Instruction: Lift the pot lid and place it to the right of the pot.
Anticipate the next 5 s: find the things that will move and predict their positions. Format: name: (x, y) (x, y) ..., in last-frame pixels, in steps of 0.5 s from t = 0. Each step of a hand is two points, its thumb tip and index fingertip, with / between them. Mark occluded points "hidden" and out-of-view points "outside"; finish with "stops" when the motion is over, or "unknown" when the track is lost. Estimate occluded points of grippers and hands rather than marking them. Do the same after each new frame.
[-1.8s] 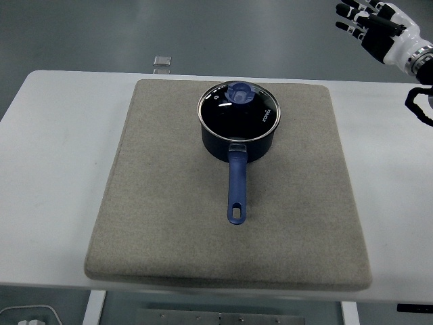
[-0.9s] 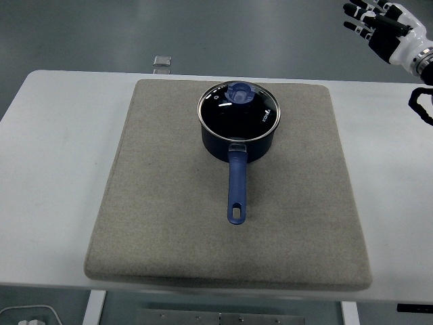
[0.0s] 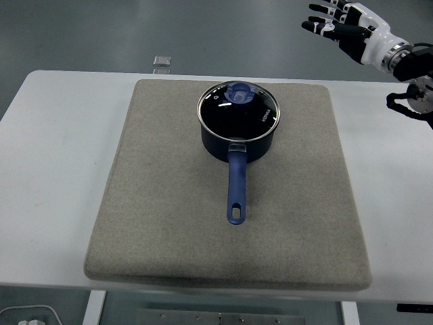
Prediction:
white and black robot hand: (303, 25)/(314, 0) (249, 54)/(248, 8) (235, 92)/(216, 45) (243, 103)/(212, 62) (248, 111)/(215, 71) (249, 111)/(220, 71) (248, 111)/(221, 72) (246, 111)/(221, 78) (245, 110)/(222, 87) (245, 109)/(223, 87) (244, 104)/(223, 82)

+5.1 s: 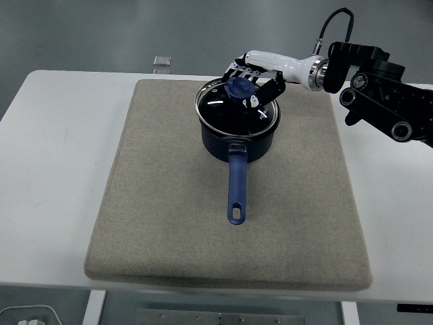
glass lid with blue knob: (236, 106) (238, 97) (250, 87) (280, 84) (302, 83) (319, 90) (322, 105) (310, 120) (306, 121) stops
white and black robot hand: (244, 104)/(223, 81) (246, 93)/(225, 72) (256, 85)/(235, 64) (278, 81)/(262, 62) (301, 80)/(286, 61) (317, 88)/(305, 69) (319, 103)/(309, 84) (307, 118)/(296, 98) (306, 115)/(292, 88) (305, 101)/(295, 62) (286, 67)/(291, 28)

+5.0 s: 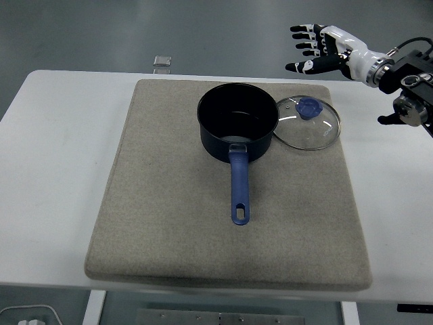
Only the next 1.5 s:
white and black robot hand: (286, 67)/(291, 28) (296, 41)/(306, 15) (293, 50)/(300, 30) (295, 51)/(302, 30)

